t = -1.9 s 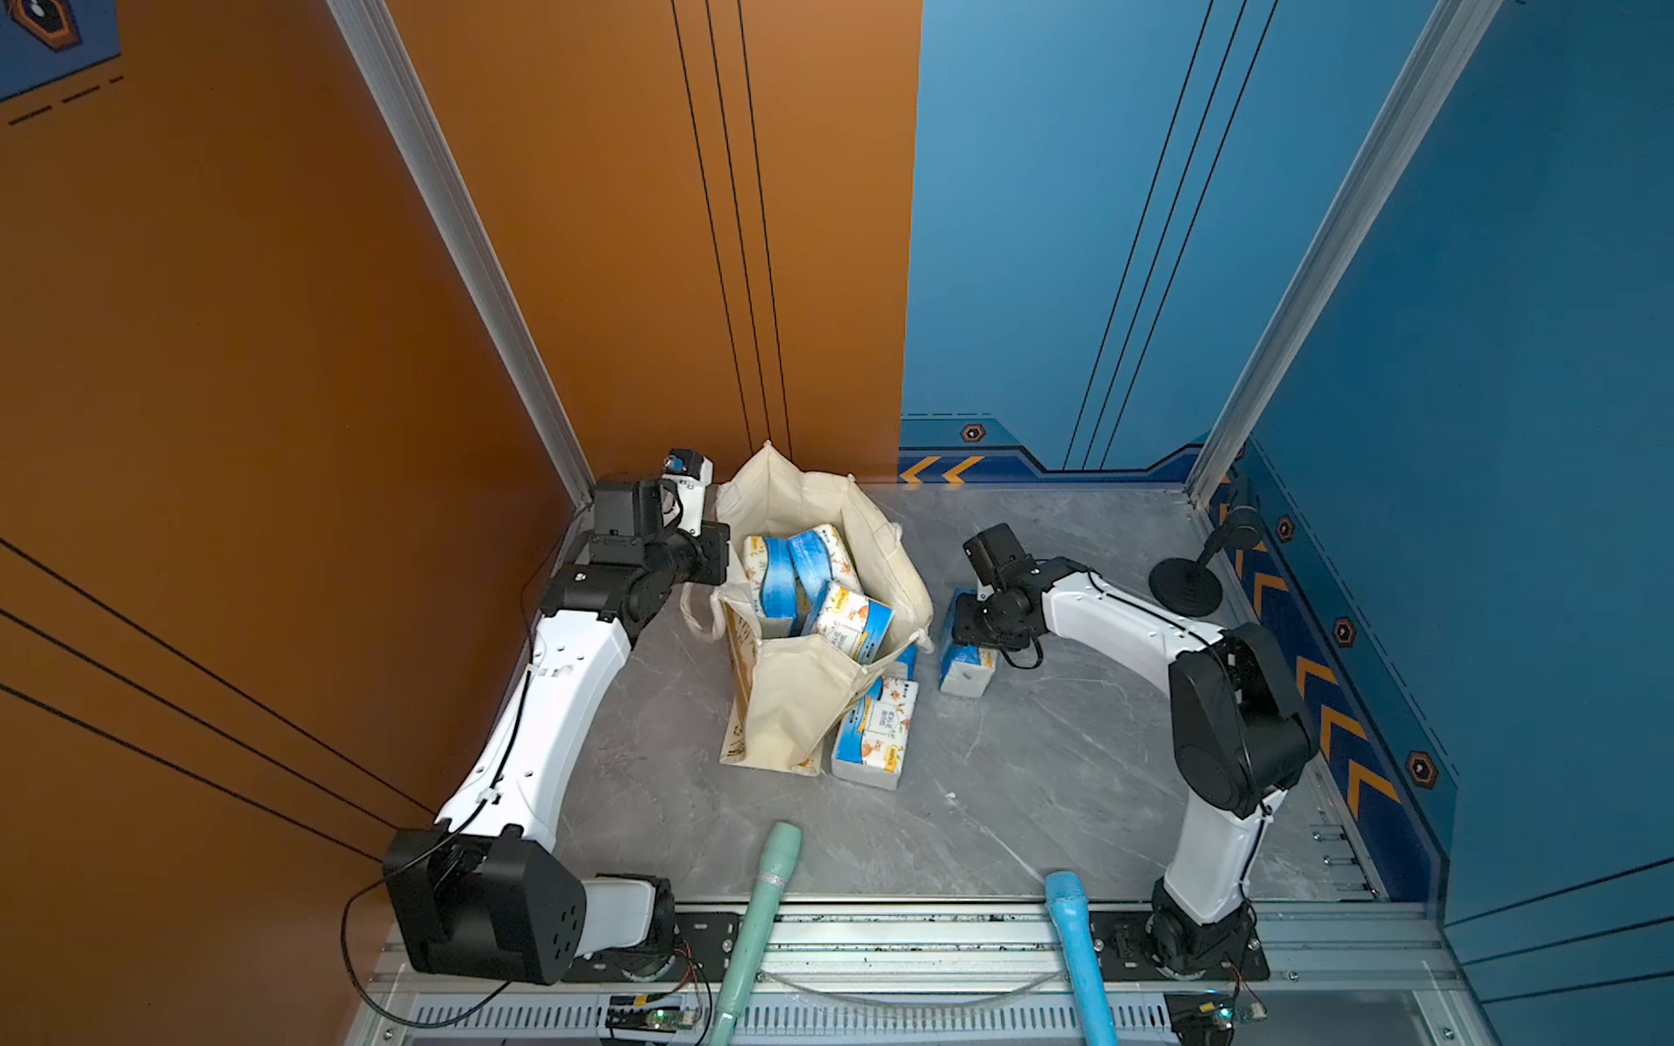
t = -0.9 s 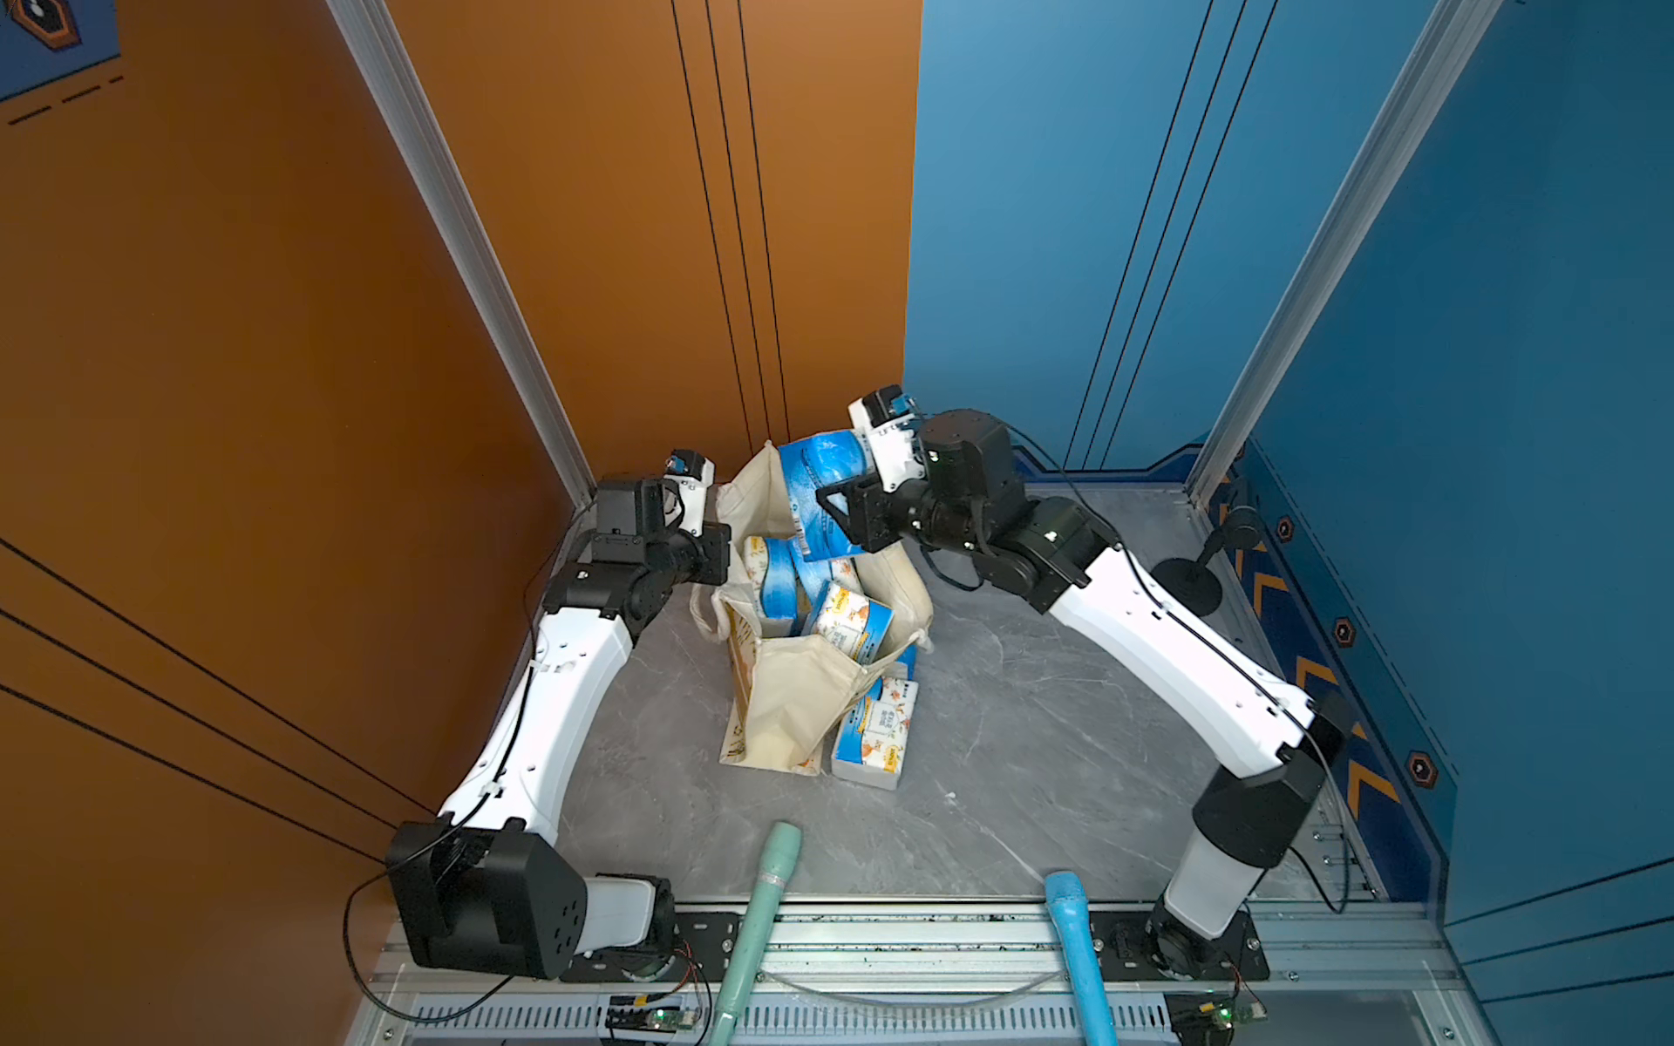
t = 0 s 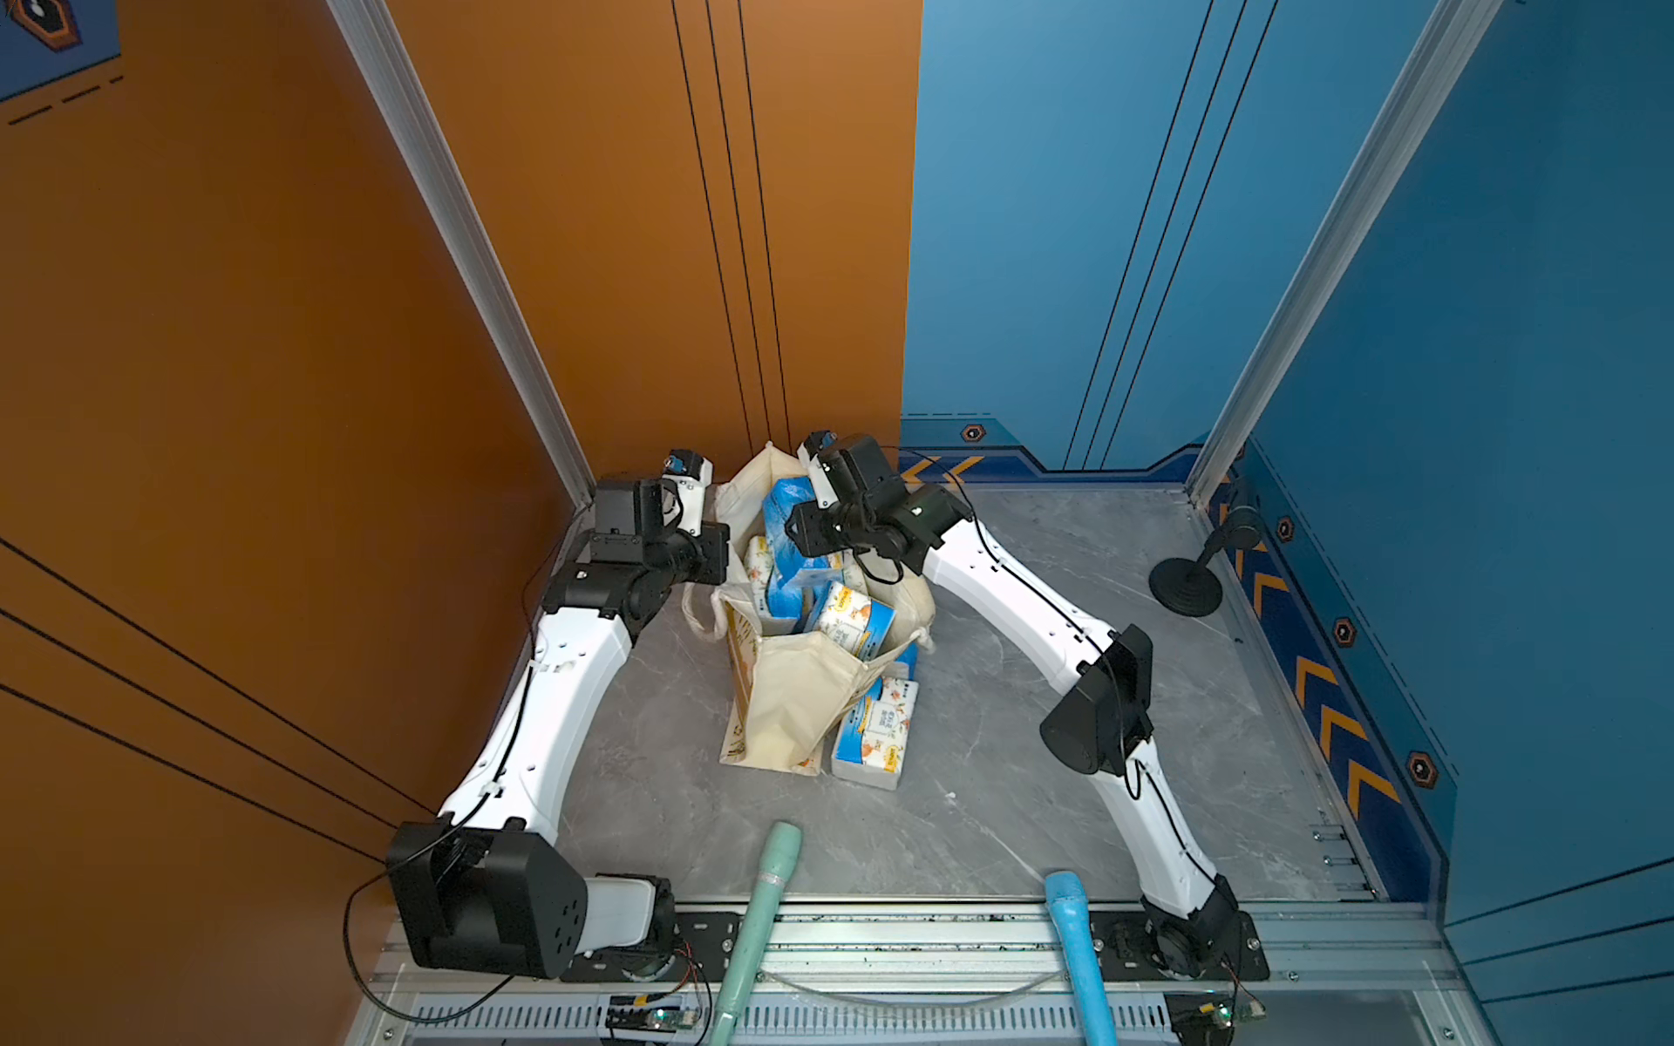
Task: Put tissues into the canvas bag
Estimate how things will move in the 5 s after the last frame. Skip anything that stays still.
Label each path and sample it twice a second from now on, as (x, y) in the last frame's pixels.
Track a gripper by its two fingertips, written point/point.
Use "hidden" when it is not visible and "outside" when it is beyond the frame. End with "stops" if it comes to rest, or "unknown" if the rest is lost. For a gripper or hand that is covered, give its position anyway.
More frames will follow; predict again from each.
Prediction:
cream canvas bag: (813, 617) (813, 617) (814, 617) (816, 617) (815, 617) (811, 615) (790, 608) (768, 598) (773, 599) (781, 602) (787, 603)
blue and white tissue pack: (798, 536) (795, 539) (794, 542) (798, 547) (800, 549) (797, 546) (778, 539) (763, 535) (776, 536) (790, 536) (799, 536)
blue and white tissue pack: (853, 620) (854, 620) (856, 620) (858, 622) (857, 622) (853, 622) (823, 626) (800, 627) (809, 620) (818, 618) (826, 621)
left gripper: (730, 552)/(730, 560) (730, 552)/(730, 560) (730, 552)/(730, 560) (730, 552)/(730, 560) (730, 552)/(730, 560) (730, 552)/(730, 560) (721, 548)/(721, 556) (701, 542)/(701, 550) stops
right gripper: (785, 520)/(806, 549) (777, 525)/(798, 555) (775, 529)/(796, 560) (815, 533)/(831, 563) (910, 547)/(920, 569) (897, 560)/(906, 576) (862, 561)/(868, 571) (844, 547)/(849, 554) (839, 538)/(846, 549) (853, 554)/(859, 573) (888, 585)/(892, 612)

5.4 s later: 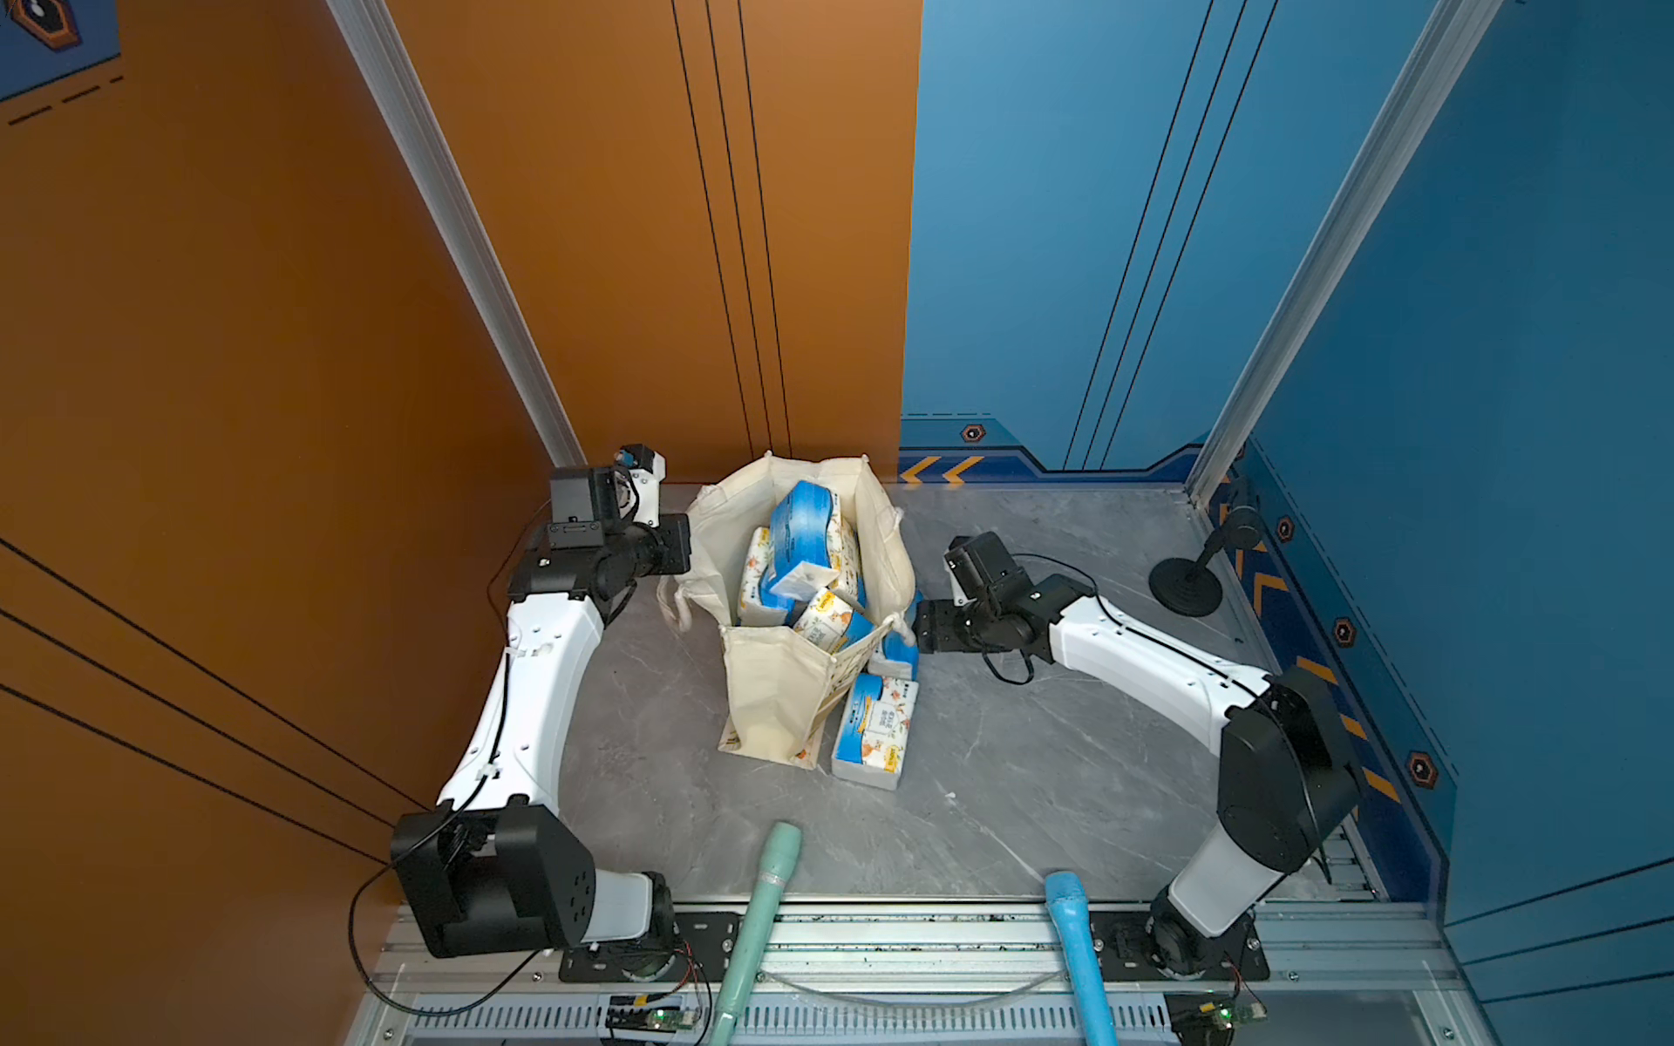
blue and white tissue pack: (897, 630) (896, 630) (895, 632) (924, 634) (939, 556) (884, 502) (766, 562) (758, 564) (748, 573) (760, 577) (765, 584)
right gripper: (916, 609)/(918, 643) (892, 613)/(894, 651) (878, 618)/(886, 650) (906, 619)/(915, 647) (922, 557)/(935, 588) (867, 520)/(887, 552) (748, 576)/(772, 603) (746, 591)/(767, 618) (732, 592)/(751, 621) (760, 591)/(781, 621) (861, 565)/(878, 600)

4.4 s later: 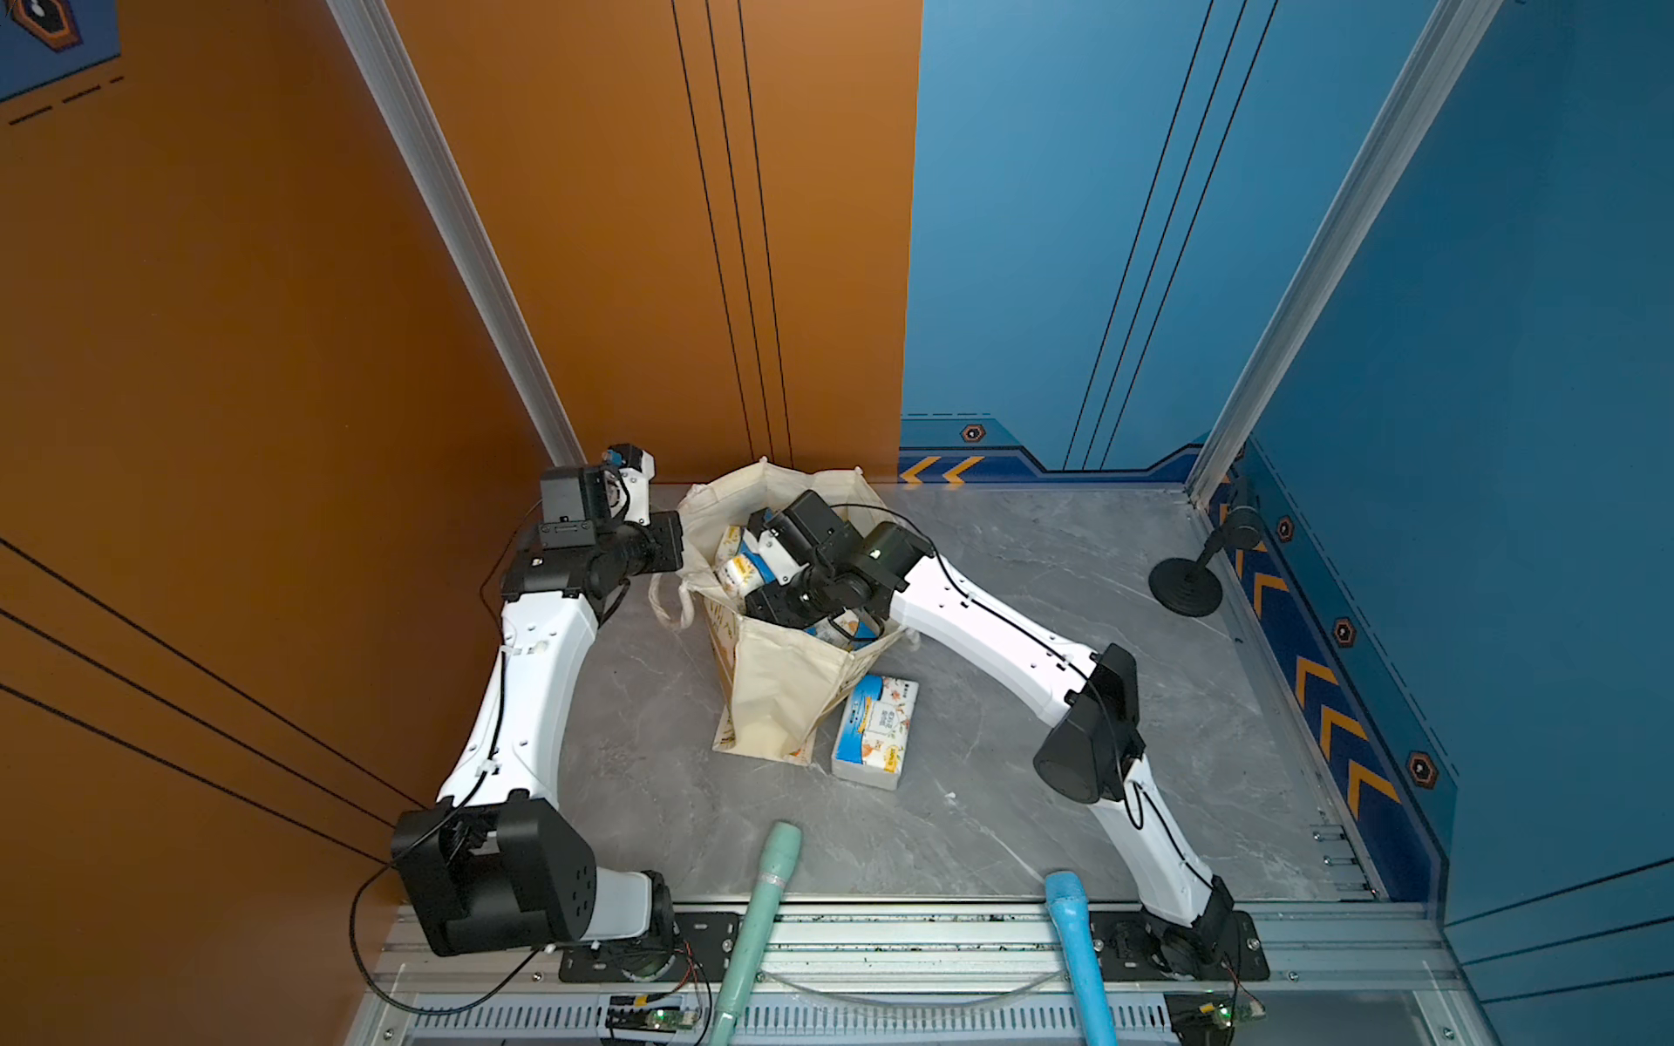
blue and white tissue pack: (876, 730) (876, 730) (876, 730) (876, 730) (874, 730) (878, 724) (897, 714) (897, 717) (896, 721) (901, 720) (935, 701)
right gripper: (740, 596)/(761, 625) (841, 570)/(858, 604) (963, 596)/(981, 641) (921, 695)/(938, 740) (859, 725)/(877, 769) (859, 731)/(874, 778) (915, 715)/(924, 762) (944, 709)/(950, 756) (890, 713)/(900, 759) (857, 710)/(869, 754) (902, 679)/(911, 722)

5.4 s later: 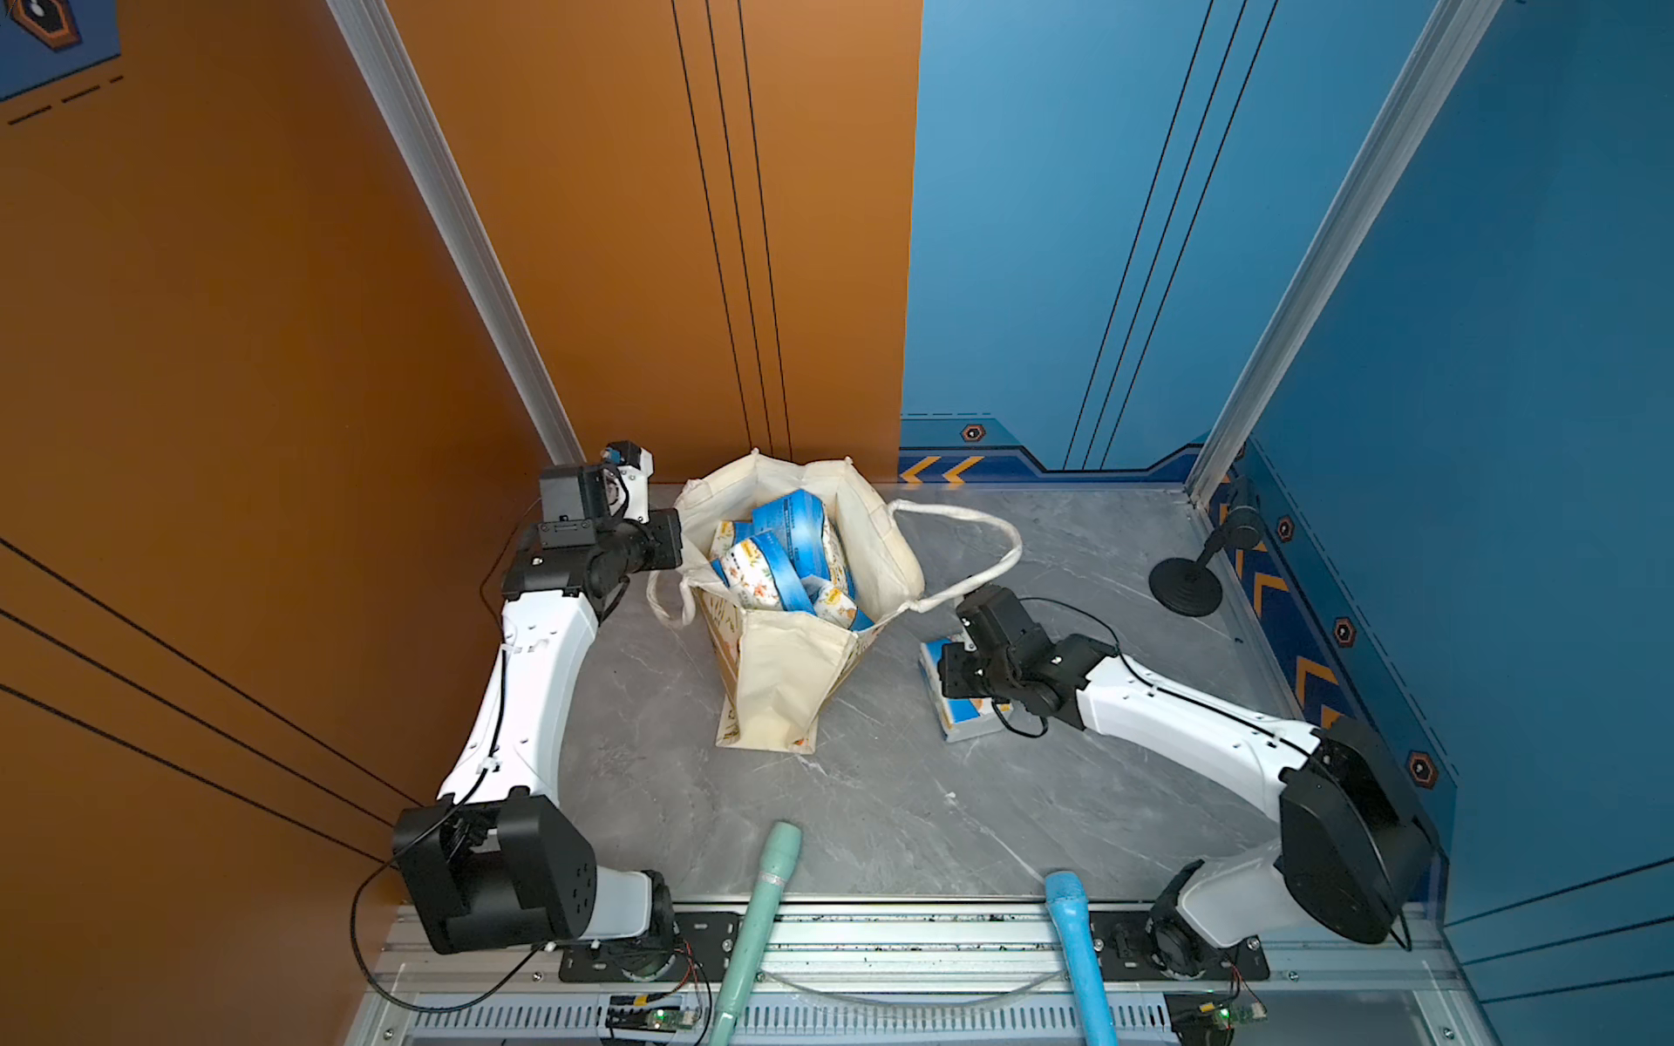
blue and white tissue pack: (963, 685) (965, 685) (960, 685) (958, 685) (982, 637) (924, 514) (827, 531) (827, 552) (847, 575) stops
right gripper: (939, 654)/(944, 696) (948, 654)/(953, 698) (931, 677)/(944, 719) (925, 675)/(938, 717) (959, 633)/(970, 673) (905, 530)/(922, 567) (808, 547)/(827, 578) (806, 554)/(824, 588) (803, 549)/(821, 591) (895, 540)/(908, 574) (908, 536)/(919, 562)

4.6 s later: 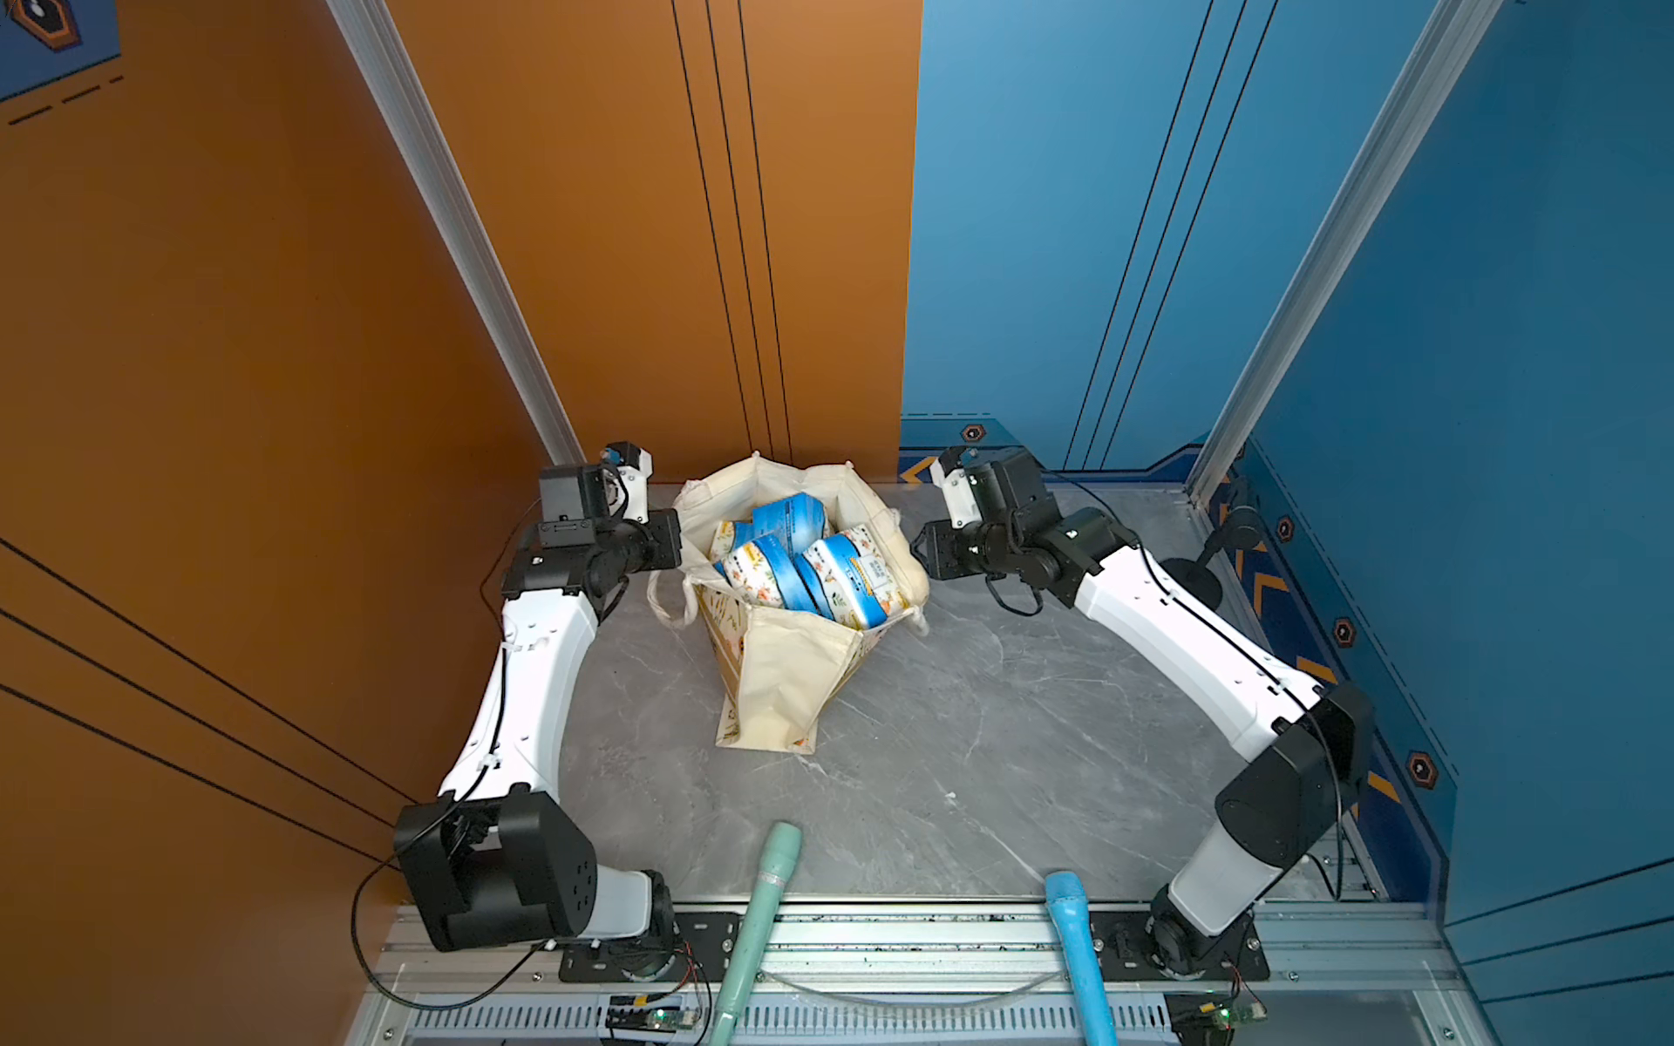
cream canvas bag: (795, 596) (805, 587) (814, 577) (824, 567) (848, 578) (857, 581) (865, 581) stops
blue and white tissue pack: (790, 536) (806, 520) (821, 505) (837, 489) (870, 502) (882, 505) stops
blue and white tissue pack: (764, 578) (774, 583) (785, 588) (795, 594) (819, 578) (828, 575) stops
blue and white tissue pack: (853, 578) (851, 562) (849, 547) (847, 531) (869, 548) (882, 552) (889, 557) stops
left gripper: (685, 539)/(685, 547) (711, 526)/(711, 534) (738, 514)/(738, 522) (764, 502)/(764, 510) (779, 498)/(777, 506) (788, 497)/(786, 505) (804, 492)/(802, 510) (815, 487)/(810, 505) (764, 465)/(758, 492) (698, 513)/(698, 547) (701, 612)/(709, 651)
right gripper: (913, 539)/(926, 570) (907, 535)/(917, 560) (901, 532)/(908, 549) (895, 528)/(900, 539) (916, 528)/(922, 539) (923, 528)/(928, 539) (940, 519)/(948, 544) (951, 515)/(962, 544) (955, 510)/(970, 544) (1078, 533)/(1072, 570) (1104, 562)/(1091, 601)

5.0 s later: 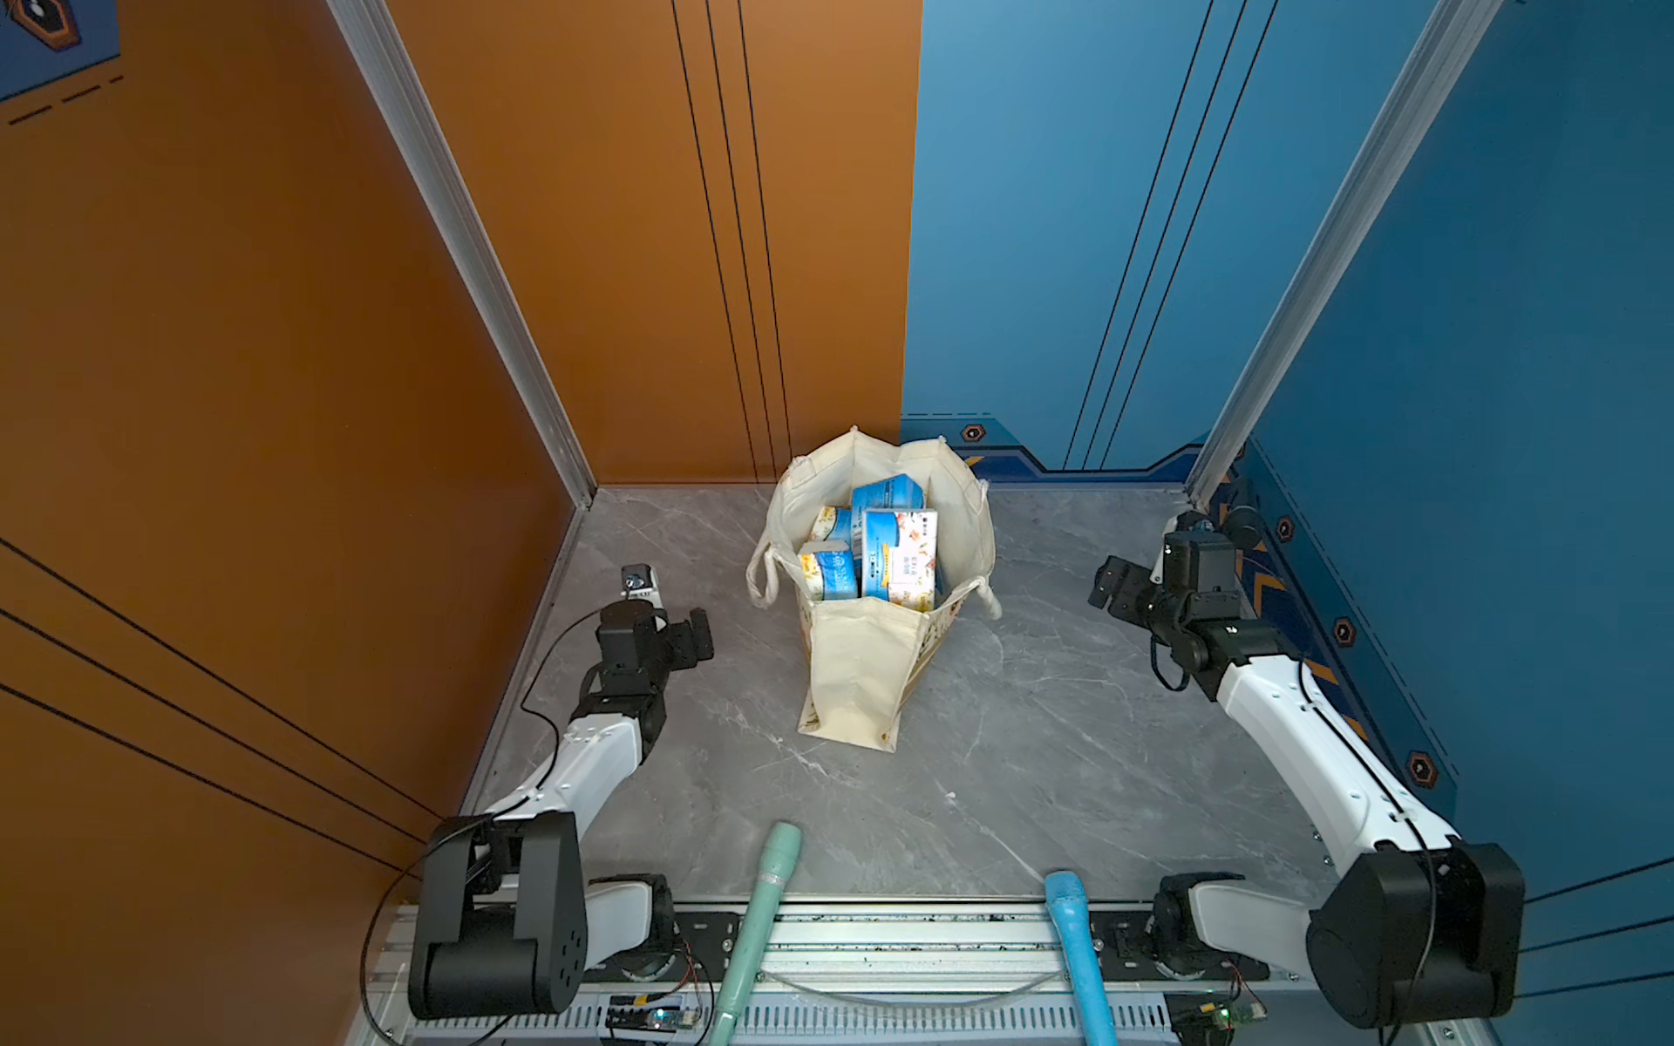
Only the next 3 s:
left gripper: (701, 612)/(709, 651) (652, 649)/(733, 646) (641, 638)/(730, 633) stops
right gripper: (1104, 562)/(1091, 601) (1096, 594)/(1083, 633) (1078, 617)/(1072, 654) stops

